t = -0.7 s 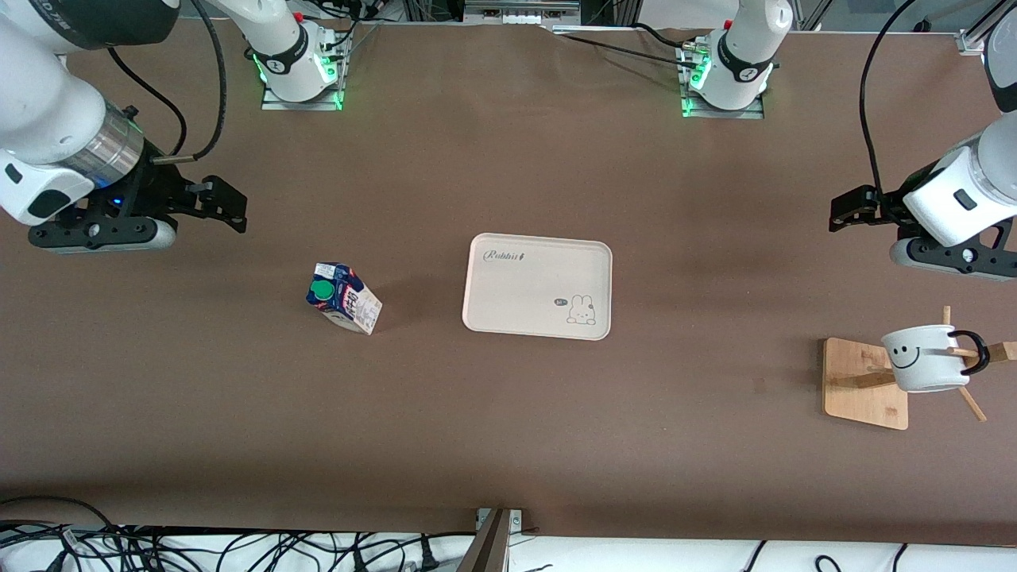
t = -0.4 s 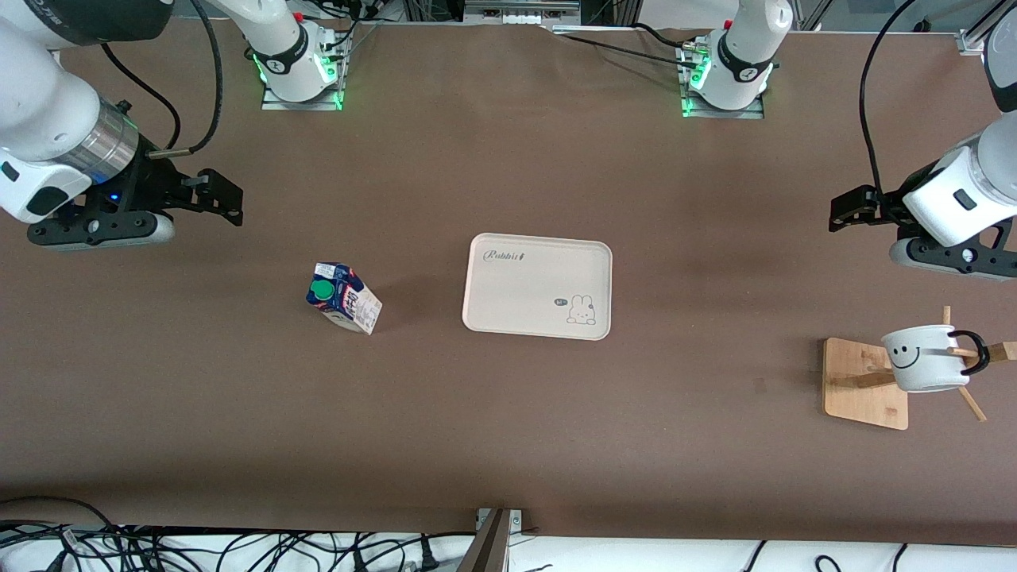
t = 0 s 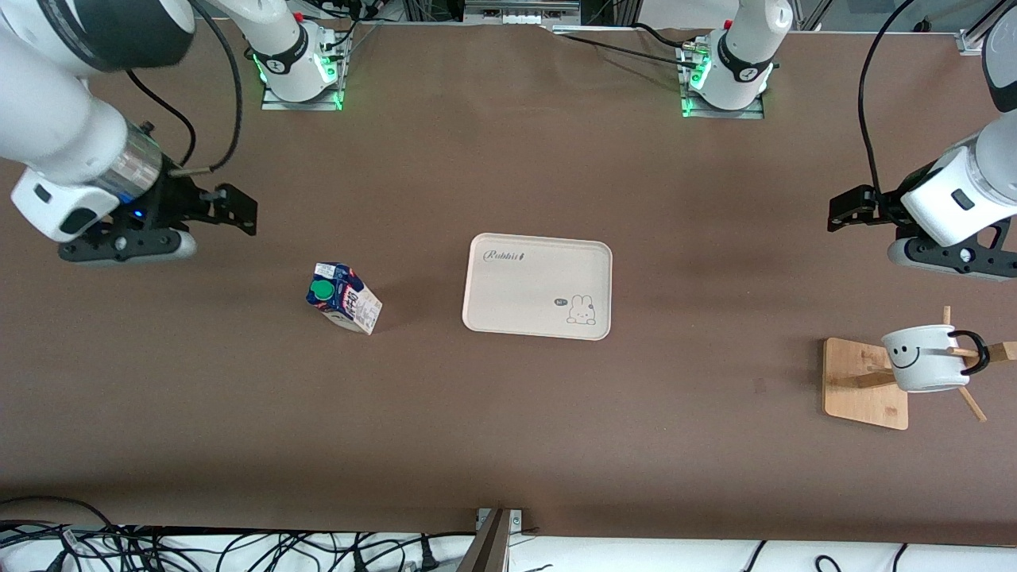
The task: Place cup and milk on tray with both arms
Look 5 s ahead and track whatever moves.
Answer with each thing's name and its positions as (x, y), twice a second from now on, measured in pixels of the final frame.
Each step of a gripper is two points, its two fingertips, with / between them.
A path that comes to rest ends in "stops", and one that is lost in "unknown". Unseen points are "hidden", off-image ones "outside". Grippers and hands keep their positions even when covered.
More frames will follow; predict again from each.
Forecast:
blue and white milk carton: (345, 297) (345, 297) (345, 297) (345, 297) (345, 297) (358, 294) (419, 280) (480, 266) (496, 264) stops
white smiley cup: (931, 357) (931, 357) (931, 357) (931, 357) (931, 357) (931, 358) (929, 361) (927, 363) (871, 343) (796, 316) (721, 288)
robot's left gripper: (830, 226)/(893, 236) (832, 264)/(894, 270) (857, 310)/(907, 295) (858, 301)/(897, 283) (865, 326)/(902, 309) (891, 349)/(923, 334) (895, 360)/(914, 351) (893, 361)/(897, 359) (851, 324)/(856, 323) (793, 268)/(799, 268) (703, 265)/(708, 265)
robot's right gripper: (191, 236)/(253, 231) (268, 283)/(320, 286) (280, 289)/(328, 295) (285, 289)/(333, 296) (297, 288)/(344, 295) (311, 287)/(343, 292) (352, 281)/(368, 282) (471, 244)/(487, 245) (488, 252)/(504, 254) (483, 261)/(505, 263) (475, 263)/(522, 269)

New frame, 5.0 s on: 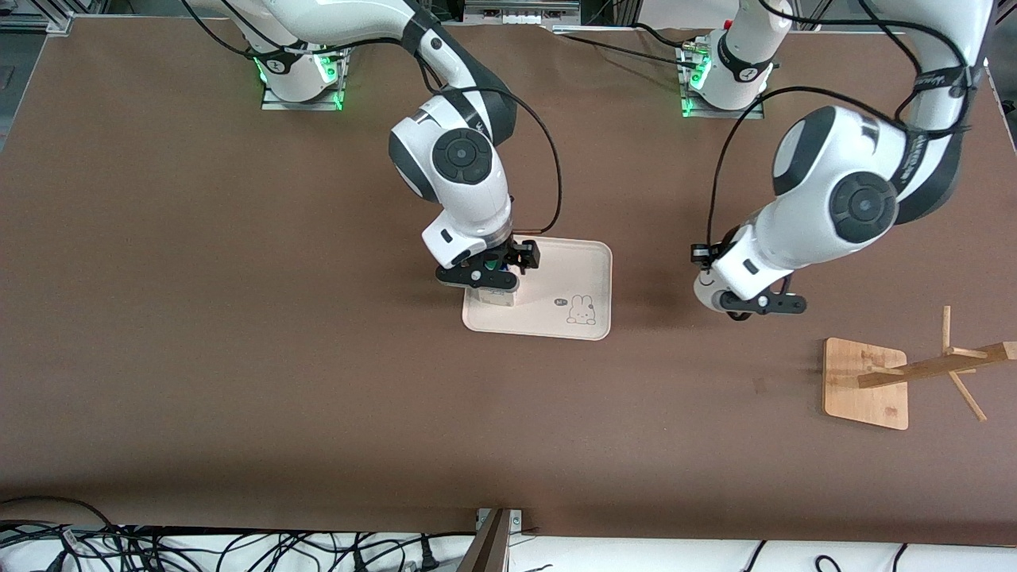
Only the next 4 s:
white smiley cup: (720, 288) hidden hidden hidden (593, 268) stops
robot's left gripper: (703, 265)/(707, 265) (667, 265)/(671, 265) (583, 256)/(588, 256) (567, 264)/(571, 263) (562, 274)/(590, 271) (652, 283)/(703, 279) (754, 267)/(817, 270) (836, 210)/(902, 214) (828, 208)/(893, 213)
robot's right gripper: (475, 263)/(522, 269) (424, 262)/(477, 271) (294, 237)/(352, 242) (205, 211)/(264, 209) (178, 217)/(239, 214) (163, 219)/(224, 216) (142, 220)/(207, 217) (152, 223)/(217, 220) (155, 225)/(220, 222)

